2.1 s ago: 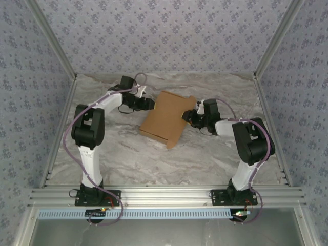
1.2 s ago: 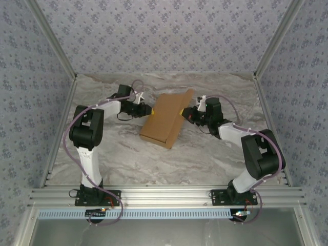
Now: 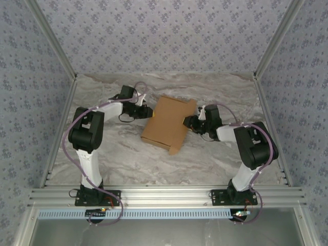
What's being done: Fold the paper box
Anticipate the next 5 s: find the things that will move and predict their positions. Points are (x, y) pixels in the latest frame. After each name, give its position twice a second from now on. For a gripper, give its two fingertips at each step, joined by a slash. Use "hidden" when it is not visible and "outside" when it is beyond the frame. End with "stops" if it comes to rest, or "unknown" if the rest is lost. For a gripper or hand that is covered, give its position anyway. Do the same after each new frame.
robot's left gripper: (152, 116)/(154, 116) (152, 116)/(154, 116) (153, 117)/(154, 117) (154, 119)/(154, 119) (153, 120)/(153, 120) (151, 119)/(151, 119) (150, 119)/(150, 119) (150, 119)/(151, 119) (153, 120)/(154, 118) (155, 122)/(157, 120) (158, 125)/(160, 123)
robot's right gripper: (183, 122)/(186, 125) (180, 120)/(182, 121) (181, 121)/(184, 123) (184, 123)/(189, 125) (183, 123)/(190, 125) (178, 126)/(185, 129) (177, 123)/(180, 125) (177, 119)/(180, 121) (177, 119)/(181, 121) (175, 113)/(180, 115) (169, 111)/(174, 112)

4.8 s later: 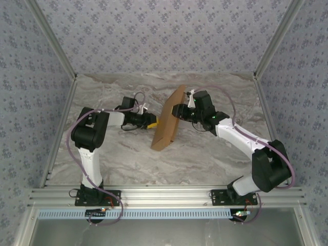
robot's left gripper: (157, 124)/(159, 122) (155, 124)/(159, 121) (135, 119)/(145, 118) (147, 136)/(162, 142) (154, 131)/(170, 138) (158, 132)/(170, 138) (156, 132)/(165, 137) (147, 125)/(154, 130) (148, 125)/(151, 132) (146, 124)/(148, 132) (146, 126)/(147, 134)
robot's right gripper: (172, 111)/(177, 112) (167, 110)/(172, 111) (163, 108)/(168, 109) (163, 108)/(168, 109) (163, 108)/(168, 109) (163, 108)/(168, 109) (163, 106)/(171, 108) (187, 88)/(197, 88) (195, 94)/(203, 88) (195, 102)/(201, 94) (194, 104)/(197, 100)

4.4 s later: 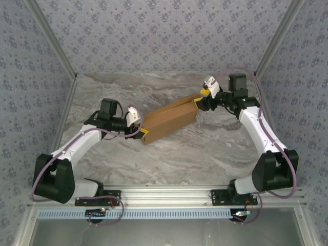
robot's left gripper: (146, 124)/(148, 131) (146, 126)/(147, 134) (146, 126)/(147, 133) (145, 124)/(147, 132) (145, 123)/(147, 132) (144, 119)/(147, 130) (138, 113)/(145, 122) (130, 118)/(136, 121) (133, 121)/(136, 122) (132, 122)/(133, 122) (133, 121)/(133, 121)
robot's right gripper: (195, 100)/(201, 93) (194, 104)/(197, 98) (194, 103)/(195, 101) (192, 101)/(193, 101) (193, 103)/(195, 102) (193, 103)/(194, 103) (192, 103)/(193, 103) stops

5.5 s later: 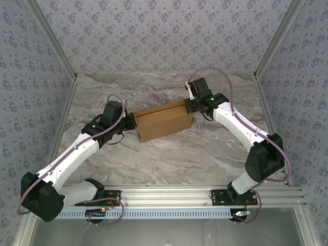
robot's left gripper: (133, 120)/(133, 120) (133, 118)/(133, 118) (134, 119)/(134, 119) (135, 122)/(135, 122) (135, 122)/(135, 122) (132, 124)/(137, 123) (128, 126)/(140, 126) (127, 106)/(140, 107) (135, 106)/(147, 108) (137, 111)/(149, 113) (139, 112)/(151, 114)
robot's right gripper: (191, 104)/(191, 103) (190, 104)/(191, 103) (190, 103)/(191, 103) (190, 103)/(190, 103) (191, 104)/(191, 103) (190, 104)/(191, 104) (190, 104)/(191, 104) (190, 104)/(191, 104) (190, 105)/(191, 104) (190, 107)/(196, 105) (188, 111)/(197, 108)

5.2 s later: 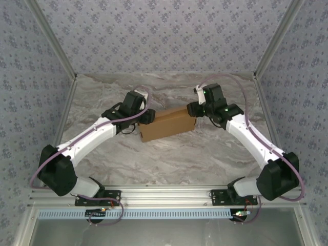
robot's left gripper: (140, 112)/(152, 114) (141, 112)/(152, 114) (141, 113)/(152, 115) (139, 116)/(151, 117) (130, 113)/(144, 113) (133, 126)/(142, 122) (137, 125)/(141, 123) (134, 121)/(138, 119) stops
robot's right gripper: (190, 107)/(200, 104) (193, 103)/(201, 102) (193, 105)/(197, 105) (192, 107)/(197, 107) (192, 107)/(196, 107) (192, 107)/(197, 107) (193, 108)/(198, 108) (192, 114)/(197, 114) (193, 117)/(196, 118) (193, 116)/(196, 116) (192, 115)/(198, 116)

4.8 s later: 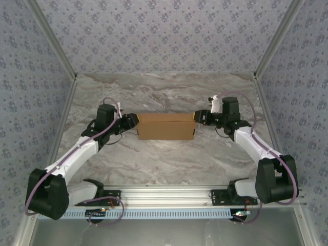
brown cardboard box: (167, 126) (168, 127) (168, 127) (168, 128) (169, 127) (169, 126) (169, 126) (170, 119) (168, 115) (166, 117) (165, 120)
robot's left gripper: (134, 121)/(138, 119) (136, 121)/(139, 119) (136, 121)/(140, 119) (137, 122)/(139, 121) (137, 120)/(140, 119) (133, 121)/(141, 117) (138, 122)/(144, 119) (139, 117)/(144, 115) (139, 108)/(144, 106) (138, 118)/(143, 117) (136, 132)/(143, 131)
robot's right gripper: (193, 116)/(197, 116) (192, 114)/(198, 116) (193, 118)/(198, 119) (194, 121)/(198, 121) (193, 114)/(198, 116) (195, 109)/(202, 111) (193, 117)/(199, 118) (193, 110)/(197, 111) (191, 101)/(195, 102) (190, 114)/(195, 113) (187, 128)/(193, 127)

